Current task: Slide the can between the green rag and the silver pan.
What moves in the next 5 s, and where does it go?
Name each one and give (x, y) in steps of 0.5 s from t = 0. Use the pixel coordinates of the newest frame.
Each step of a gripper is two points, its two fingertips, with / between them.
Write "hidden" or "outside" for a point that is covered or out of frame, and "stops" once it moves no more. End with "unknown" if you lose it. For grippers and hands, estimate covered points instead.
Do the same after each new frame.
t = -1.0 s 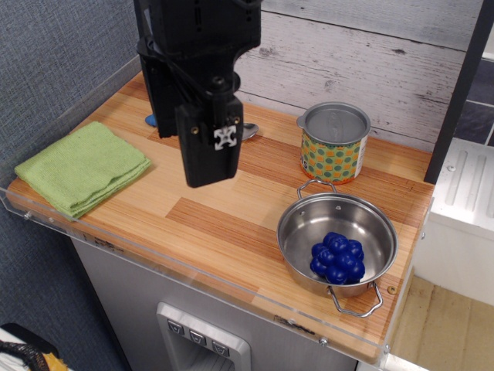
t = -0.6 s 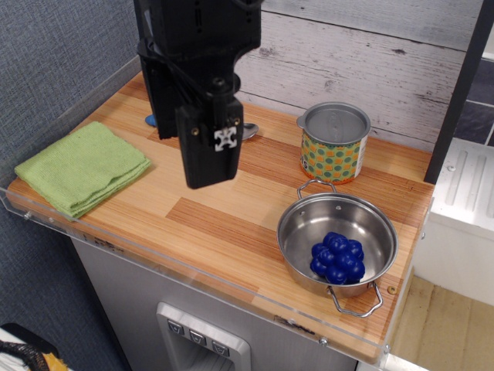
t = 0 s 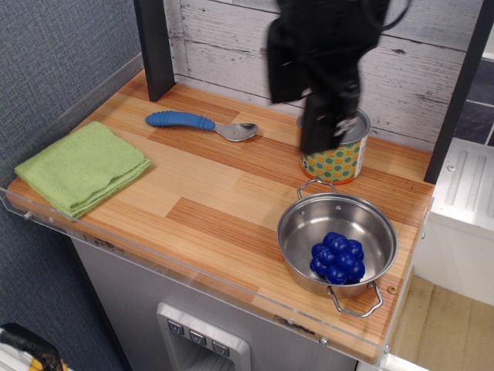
polka-dot can with grey lid: (333, 142) (333, 142) (333, 142) (333, 142) (310, 148) (286, 155) (268, 163) (231, 178) (223, 181) stops
black robot gripper: (286, 100)/(318, 150) (353, 106)/(377, 148) (404, 113)/(419, 150) (383, 124)/(397, 160) (348, 136)/(364, 169) (315, 128)/(335, 162) (290, 129)/(313, 163) (252, 134)/(277, 169) (220, 148)/(249, 183) (212, 138)/(244, 174) (211, 114)/(245, 149)

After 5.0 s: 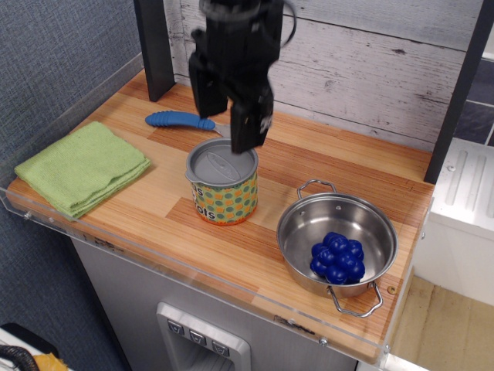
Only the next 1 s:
black robot gripper: (211, 114)/(245, 149) (188, 85)/(230, 112) (171, 56)/(222, 79)

